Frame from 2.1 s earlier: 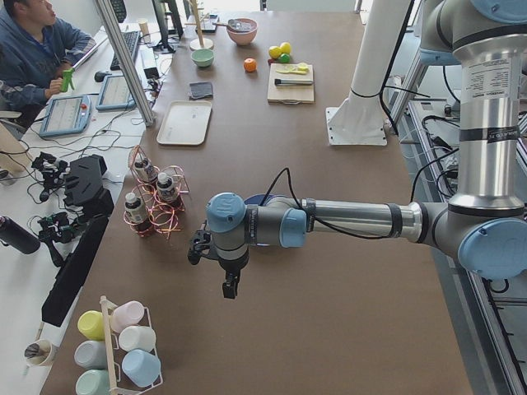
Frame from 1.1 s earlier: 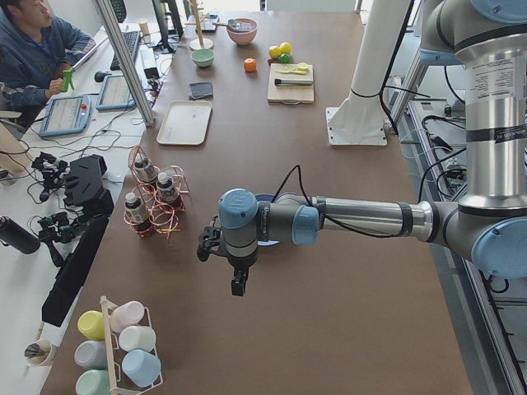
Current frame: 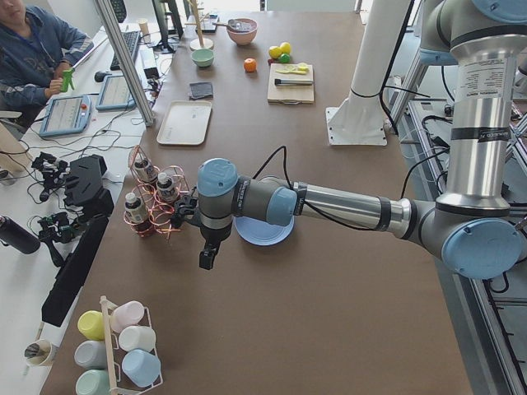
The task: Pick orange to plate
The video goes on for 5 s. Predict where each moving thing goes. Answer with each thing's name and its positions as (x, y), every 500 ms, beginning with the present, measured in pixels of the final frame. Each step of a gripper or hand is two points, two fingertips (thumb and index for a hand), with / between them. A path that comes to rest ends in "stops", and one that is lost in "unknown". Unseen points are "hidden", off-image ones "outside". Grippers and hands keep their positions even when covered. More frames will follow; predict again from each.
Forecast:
blue plate: (264, 220) (264, 220) (264, 220) (265, 219) (265, 218) (258, 197) (250, 172) (242, 148) (243, 137) (245, 128) (248, 120)
hand on the left: (62, 79)/(64, 83) (31, 47)/(36, 48) (12, 26)/(18, 26) outside outside outside outside outside outside outside outside
hand on the right: (63, 68)/(58, 76) (34, 39)/(34, 48) (14, 21)/(17, 30) outside outside outside outside outside outside outside outside
robot's left gripper: (209, 266)/(221, 239) (199, 255)/(213, 230) (210, 256)/(222, 232) (234, 262)/(243, 239) (250, 257)/(256, 235) (255, 249)/(257, 242) (255, 229)/(255, 227) (239, 175)/(239, 174) (246, 141)/(246, 140) (247, 138)/(247, 137) (234, 148)/(235, 135)
robot's right gripper: (263, 10)/(263, 4) (260, 6)/outside (253, 20)/(252, 13) (252, 30)/(252, 24) stops

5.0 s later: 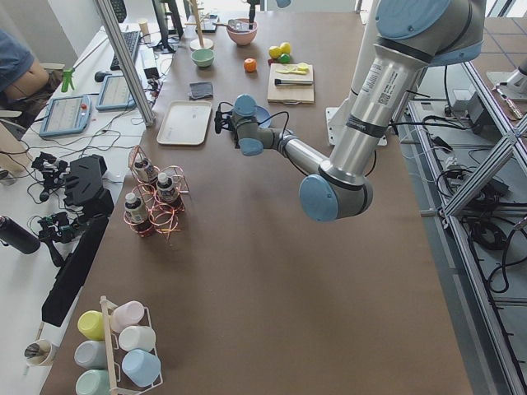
orange fruit: (249, 65) (249, 65) (249, 65) (249, 65) (249, 65) (249, 65) (247, 67) (245, 70) (248, 87) (252, 108) (251, 115)
robot's left gripper: (236, 146)/(237, 134) (215, 192)/(221, 170) (196, 242)/(209, 217) (202, 260)/(215, 233) (206, 263)/(218, 235) (208, 265)/(220, 237) (208, 265)/(221, 237) (209, 266)/(221, 238) (218, 285)/(228, 256) (224, 293)/(233, 263) (227, 296)/(236, 266)
robot's right gripper: (251, 32)/(251, 26) (247, 43)/(249, 37) (246, 56)/(248, 48) (245, 64)/(247, 55) (246, 68)/(248, 60) (248, 70)/(249, 62) (249, 72)/(250, 65) (245, 75)/(246, 68) (248, 95)/(253, 87) (249, 115)/(254, 107) (247, 122)/(253, 114)

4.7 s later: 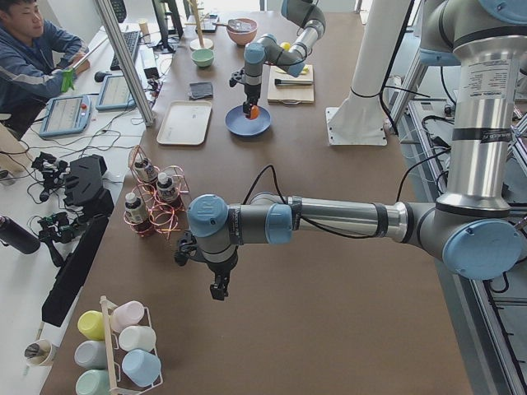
robot's left gripper: (225, 294)/(233, 264) (229, 296)/(237, 266) (233, 297)/(241, 267) (237, 301)/(244, 271) stops
robot's right gripper: (248, 119)/(254, 110) (247, 124)/(252, 116) (245, 125)/(251, 114) (233, 99)/(240, 88) (229, 51)/(232, 41) (249, 18)/(247, 10) (265, 7)/outside stops

